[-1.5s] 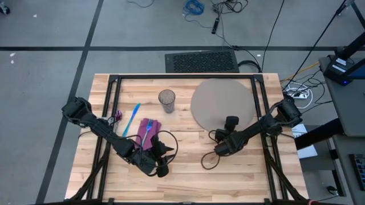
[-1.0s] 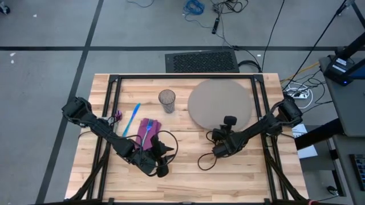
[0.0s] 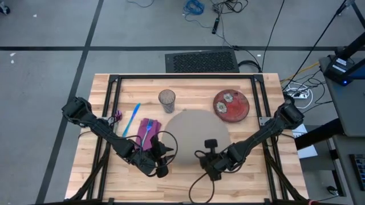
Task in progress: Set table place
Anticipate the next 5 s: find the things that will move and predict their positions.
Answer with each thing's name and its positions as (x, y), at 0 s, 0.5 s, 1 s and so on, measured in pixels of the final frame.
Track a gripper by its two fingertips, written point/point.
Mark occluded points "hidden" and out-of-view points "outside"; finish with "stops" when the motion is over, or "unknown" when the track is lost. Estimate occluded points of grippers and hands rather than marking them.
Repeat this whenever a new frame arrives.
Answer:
round gray placemat: (197, 138) (194, 144) (191, 150) stops
purple napkin: (147, 141) (147, 141) (147, 141) (147, 141) (147, 141) (146, 141) (146, 143) (146, 145) (145, 154) (144, 157) (144, 157)
blue fork: (145, 136) (145, 136) (145, 136) (145, 136) (145, 136) (145, 137) (145, 138) (144, 140) (143, 149) (141, 152) (141, 152)
robot's left gripper: (174, 151)/(175, 156) (174, 151)/(175, 156) (174, 151)/(175, 156) (167, 147)/(169, 150) (150, 136)/(153, 138) (143, 133)/(146, 135) (143, 133)/(147, 136) (143, 141)/(147, 144) (140, 149)/(145, 151) (139, 151)/(144, 153) (144, 147)/(150, 149)
robot's right gripper: (203, 161)/(203, 161) (198, 172)/(198, 172) (200, 180)/(198, 172) (204, 186)/(201, 177) (207, 187)/(203, 178) (209, 190)/(205, 181) stops

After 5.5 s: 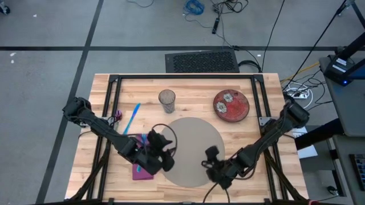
red floral plate: (231, 106) (231, 106) (231, 104) (231, 101) (230, 102) (227, 108) (218, 118) (206, 134) (195, 150) (189, 154) (189, 155)
robot's left gripper: (173, 143)/(177, 148) (179, 150)/(181, 157) (180, 156)/(182, 162) (181, 158)/(184, 165) stops
robot's right gripper: (208, 173)/(205, 164) (216, 132)/(217, 124) (225, 124)/(227, 117) (227, 119)/(229, 114) (225, 115)/(225, 114) (223, 122)/(223, 122) (218, 129)/(218, 129) (209, 149)/(209, 149) (200, 165)/(200, 165) (195, 167)/(195, 167) (198, 175)/(197, 173)

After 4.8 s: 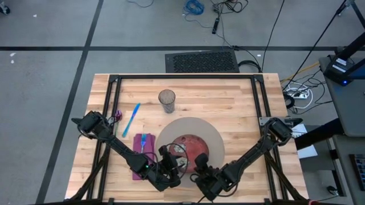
robot's left gripper: (182, 158)/(185, 164) (182, 158)/(185, 164) (182, 158)/(185, 164) (176, 143)/(179, 149) (154, 116)/(158, 121) (140, 107)/(144, 111) (127, 115)/(132, 118) (129, 118)/(133, 120) (130, 121)/(132, 122) (132, 121)/(132, 121) (135, 119)/(135, 119)
robot's right gripper: (196, 170)/(195, 169) (199, 177)/(196, 173) (201, 183)/(198, 177) (208, 181)/(205, 175) (216, 184)/(214, 177) (222, 187)/(220, 181) stops

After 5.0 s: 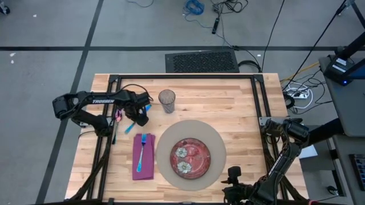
blue knife: (138, 119) (138, 119) (138, 119) (139, 119) (140, 121) (141, 122) (141, 122) (142, 123) (143, 124) (145, 127) (145, 129)
robot's left gripper: (135, 119)/(135, 119) (136, 117)/(138, 119) (135, 118)/(139, 121) (138, 122)/(138, 122) (140, 122)/(140, 122) (137, 121)/(137, 121) (137, 123)/(137, 123) (137, 119)/(139, 122) (139, 119)/(142, 122) (140, 122)/(143, 125) (143, 123)/(145, 127)
robot's right gripper: (222, 189)/(222, 183) (222, 189)/(222, 183) (222, 190)/(222, 183) (222, 190)/(221, 183) (222, 190)/(221, 183) (215, 183)/(215, 176) (198, 156)/(199, 150) (183, 127)/(185, 121) (180, 122)/(181, 117) (172, 120)/(174, 117) (172, 113)/(173, 111)

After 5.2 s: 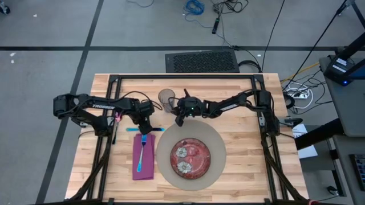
blue knife: (145, 129) (145, 129) (145, 129) (145, 129) (146, 128) (151, 126) (162, 123) (172, 122) (183, 121) (189, 119) (190, 118)
robot's left gripper: (143, 123)/(146, 127) (143, 123)/(146, 127) (144, 124)/(146, 126) (140, 126)/(141, 129) (139, 128)/(140, 131) (150, 125)/(150, 125) (158, 125)/(158, 125) (168, 123)/(168, 123) (180, 122)/(180, 122) (188, 118)/(188, 118) (194, 119)/(194, 119)
robot's right gripper: (171, 111)/(172, 109) (171, 108)/(172, 106) (173, 120)/(173, 117) (173, 132)/(173, 130) (174, 143)/(174, 140) (175, 153)/(175, 151) (179, 149)/(179, 146) (186, 150)/(186, 147) (190, 150)/(190, 147) (194, 150)/(194, 147) (198, 151)/(198, 148)

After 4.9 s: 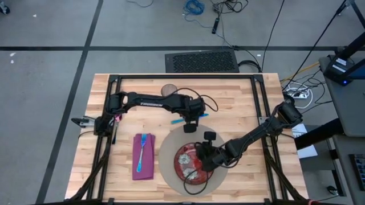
blue knife: (190, 118) (190, 118) (190, 118) (190, 118) (190, 118) (190, 118) (190, 119) (190, 119) (195, 119) (201, 118) (213, 118)
robot's left gripper: (194, 117)/(194, 117) (171, 115)/(171, 115) (157, 118)/(157, 118) (145, 127)/(145, 127) (154, 131)/(154, 131) (164, 124)/(164, 124) (165, 124)/(165, 124) (165, 124)/(165, 124) stops
robot's right gripper: (197, 150)/(197, 147) (205, 153)/(206, 150) (215, 146)/(216, 143) (212, 134)/(213, 131) (205, 122)/(206, 119) (194, 120)/(194, 118) (196, 115)/(196, 113) (196, 116)/(196, 114) (199, 120)/(200, 118) (206, 120)/(206, 118) (230, 118)/(230, 116)

